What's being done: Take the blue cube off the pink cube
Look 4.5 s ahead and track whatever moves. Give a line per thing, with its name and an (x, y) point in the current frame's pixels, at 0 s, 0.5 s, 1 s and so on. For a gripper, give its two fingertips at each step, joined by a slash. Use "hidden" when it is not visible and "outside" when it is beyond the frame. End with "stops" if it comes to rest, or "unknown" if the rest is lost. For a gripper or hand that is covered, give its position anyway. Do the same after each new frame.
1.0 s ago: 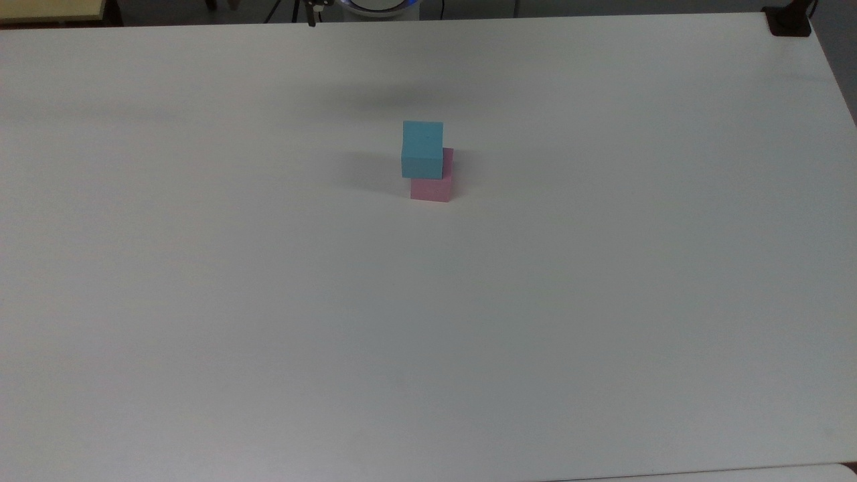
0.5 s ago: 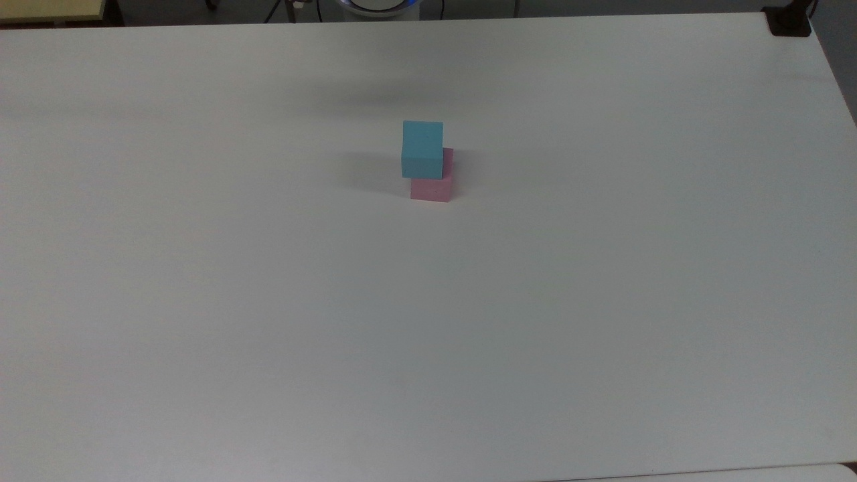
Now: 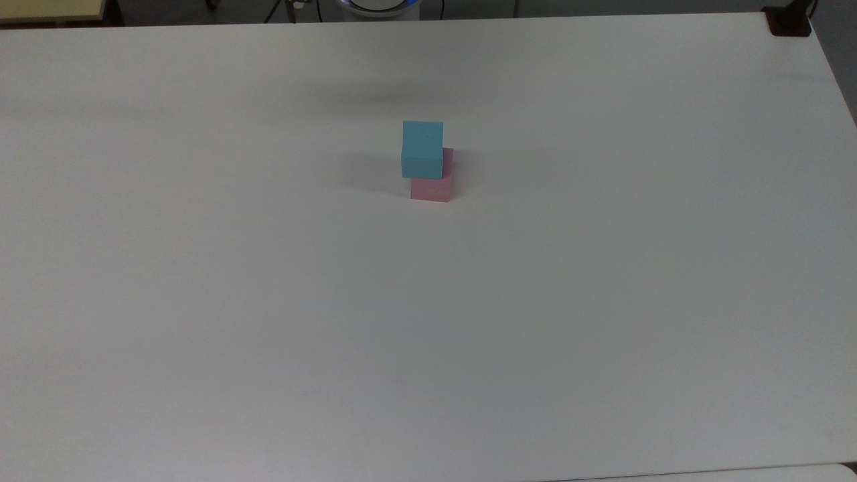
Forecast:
blue cube: (422, 149) (422, 149) (422, 149) (422, 149) (422, 150) (436, 141) (525, 206) (562, 251) stops
robot gripper: (214, 9)/(293, 23) (222, 7)/(300, 24) (288, 48)/(365, 60) (380, 134)/(448, 141) (391, 152)/(451, 158) (413, 143)/(460, 144) (502, 207)/(549, 205) (535, 249)/(589, 247) (536, 240)/(601, 244) (391, 93)/(469, 110)

